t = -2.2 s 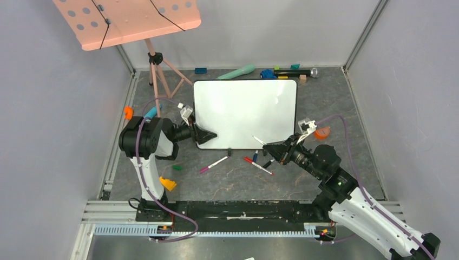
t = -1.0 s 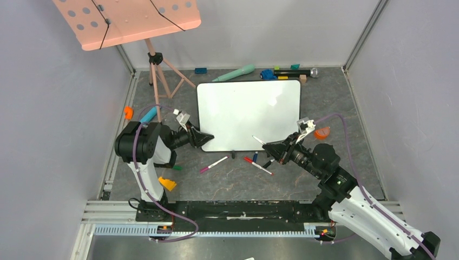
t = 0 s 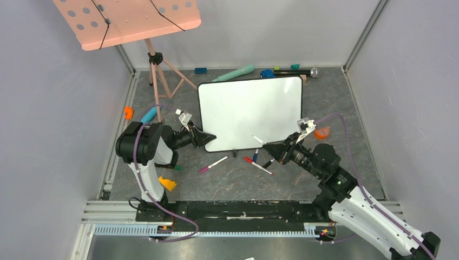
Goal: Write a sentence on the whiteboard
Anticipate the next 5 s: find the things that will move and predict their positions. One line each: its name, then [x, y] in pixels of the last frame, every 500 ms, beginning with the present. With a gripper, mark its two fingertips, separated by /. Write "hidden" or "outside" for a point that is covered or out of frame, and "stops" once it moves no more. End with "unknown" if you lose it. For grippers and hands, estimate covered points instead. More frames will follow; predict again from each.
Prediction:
whiteboard: [250, 114] [252, 111] [254, 108] [255, 107] [255, 107] [256, 107] [257, 108] [258, 108] [257, 108] [255, 106] [255, 101]
white marker with green tip: [265, 144] [265, 143] [265, 143] [265, 142] [265, 142] [266, 142] [267, 142] [268, 142] [266, 142] [266, 139] [274, 138]
robot's left gripper: [213, 133]/[215, 135] [213, 132]/[214, 134] [213, 129]/[214, 131] [218, 130]/[219, 132] [221, 130]/[221, 132] [221, 131]/[221, 131] [220, 131]/[220, 131] [220, 128]/[220, 128] [220, 129]/[220, 129] [220, 129]/[220, 129] [221, 124]/[221, 124]
robot's right gripper: [263, 145]/[264, 144] [263, 145]/[264, 144] [264, 144]/[265, 144] [264, 144]/[265, 143] [264, 143]/[265, 143] [265, 144]/[266, 143] [268, 142]/[269, 142] [266, 143]/[267, 143] [265, 143]/[266, 142] [264, 139]/[265, 139] [273, 140]/[274, 139]

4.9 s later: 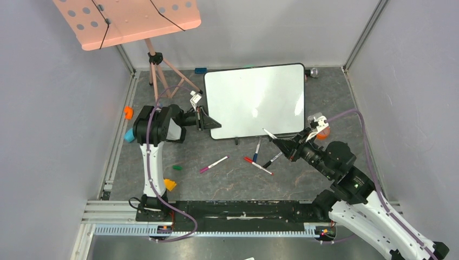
white marker with green tip: [274, 137] [273, 142] [271, 143] [267, 141] [266, 141] [268, 140] [269, 134] [269, 127] [268, 121] [254, 111] [244, 104]
robot's right gripper: [273, 138]/[275, 138] [270, 145]/[271, 144] [269, 143]/[270, 143] [265, 143]/[266, 142] [265, 143]/[266, 142] [266, 141]/[267, 141] [261, 129]/[262, 128] [259, 121]/[260, 121] [263, 117]/[264, 116] [252, 110]/[253, 110] [241, 103]/[242, 102]

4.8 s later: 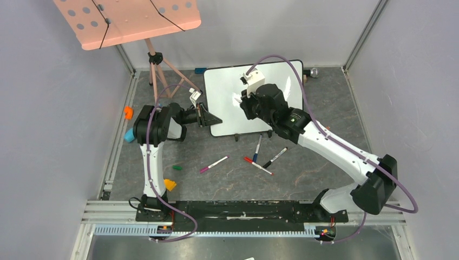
white marker with green tip: [245, 104] [239, 101] [232, 96] [228, 91] [224, 86] [223, 83] [222, 83] [227, 83] [232, 82] stops
robot's right gripper: [242, 103]/[244, 103] [237, 95]/[238, 94] [229, 95]/[230, 95] [222, 91]/[223, 90] [221, 84]/[223, 83] [222, 83]/[224, 82] [220, 83]/[221, 82] [224, 83]/[225, 83] [232, 81]/[233, 80] [229, 82]/[230, 81] [228, 83]/[229, 82]

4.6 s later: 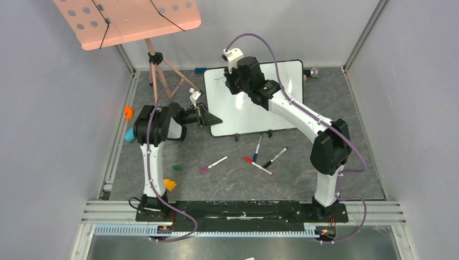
white marker with green tip: [232, 83] [230, 84] [232, 90] [234, 97] [233, 89] [237, 86] [236, 85] [235, 86] [235, 87] [237, 88] [237, 84]
robot's right gripper: [228, 82]/[229, 82] [228, 85]/[229, 84] [228, 88]/[229, 87] [231, 97]/[232, 96] [230, 89]/[231, 89] [235, 87]/[237, 86] [236, 85]/[238, 85] [234, 86]/[235, 86] [234, 92]/[235, 92] [238, 90]/[239, 89] [237, 85]/[238, 84]

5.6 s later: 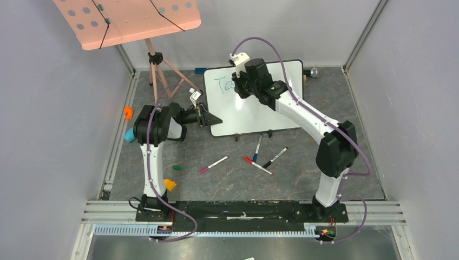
white marker with green tip: [240, 86] [247, 83] [248, 84] [248, 83] [247, 83] [246, 80] [245, 82] [245, 86] [246, 84] [247, 77] [247, 78]
robot's right gripper: [237, 88]/[238, 87] [245, 82]/[246, 82] [248, 86]/[249, 85] [247, 85]/[249, 84] [247, 84]/[248, 84] [245, 82]/[246, 82] [243, 84]/[244, 83] [244, 90]/[245, 89] [247, 84]/[248, 84] [246, 78]/[247, 78] [246, 75]/[247, 74]

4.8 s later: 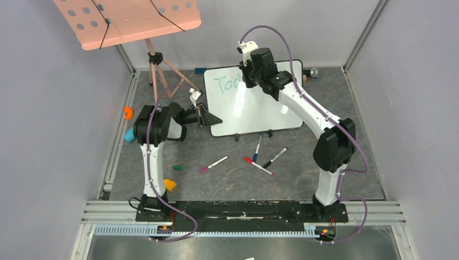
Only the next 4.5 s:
white marker with green tip: [247, 76] [248, 80] [249, 85] [251, 88] [254, 87] stops
robot's right gripper: [246, 77]/[247, 77] [246, 77]/[247, 76] [249, 88]/[250, 87] [249, 93]/[250, 92] [252, 90]/[254, 90] [254, 87]/[256, 87] [255, 88]/[256, 88] [252, 87]/[253, 87] [252, 94]/[253, 94] [256, 92]/[257, 92]

